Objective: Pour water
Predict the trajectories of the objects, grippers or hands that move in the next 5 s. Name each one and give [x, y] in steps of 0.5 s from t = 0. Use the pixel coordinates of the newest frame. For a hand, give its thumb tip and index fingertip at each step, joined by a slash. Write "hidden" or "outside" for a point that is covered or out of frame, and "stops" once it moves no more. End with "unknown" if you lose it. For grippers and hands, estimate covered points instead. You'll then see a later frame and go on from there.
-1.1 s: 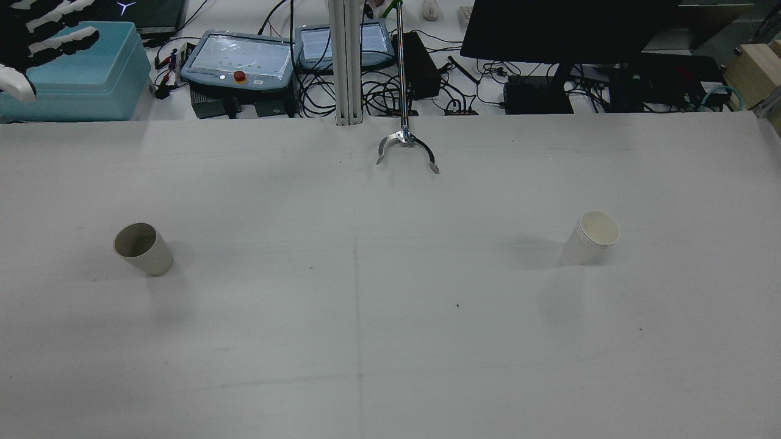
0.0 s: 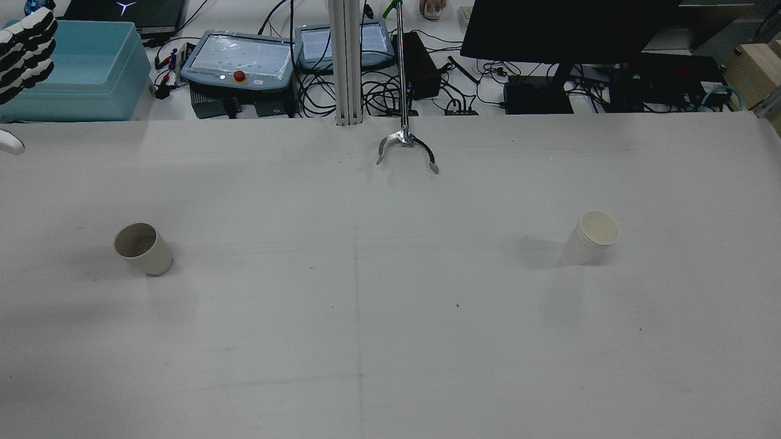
left robot hand: [22, 149]/[52, 66] outside [55, 278]/[87, 157] [73, 282]/[95, 175] [111, 288]/[132, 183] [124, 283]/[142, 181] [139, 287]/[159, 183] [159, 285]/[175, 189] [166, 280]/[183, 202] [165, 279]/[174, 232] [168, 265]/[174, 224]

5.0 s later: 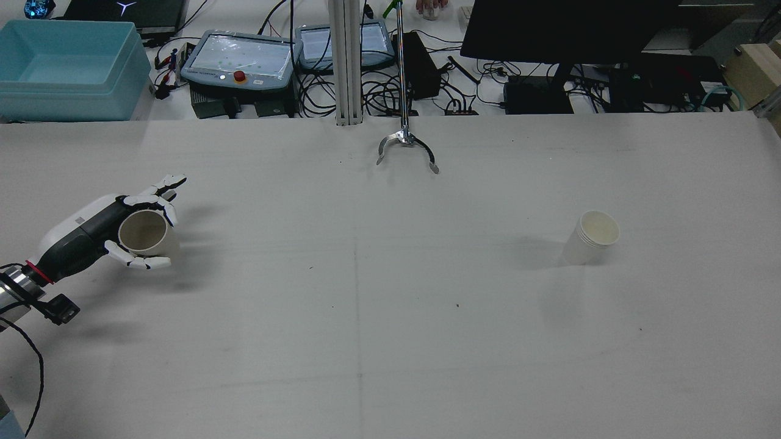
beige paper cup: [149, 235] [150, 223] [150, 219] stops
left robot hand: [168, 263]/[174, 223] [172, 251]/[180, 211] [173, 248]/[182, 208] [171, 245]/[180, 205] stops
right robot hand: outside outside [766, 183]/[780, 117] [671, 197]/[675, 128] [632, 224]/[639, 154] [596, 252]/[606, 181] [595, 255]/[603, 190] [585, 259]/[594, 195] [577, 258]/[584, 199] [574, 257]/[579, 212] [571, 254]/[574, 221]

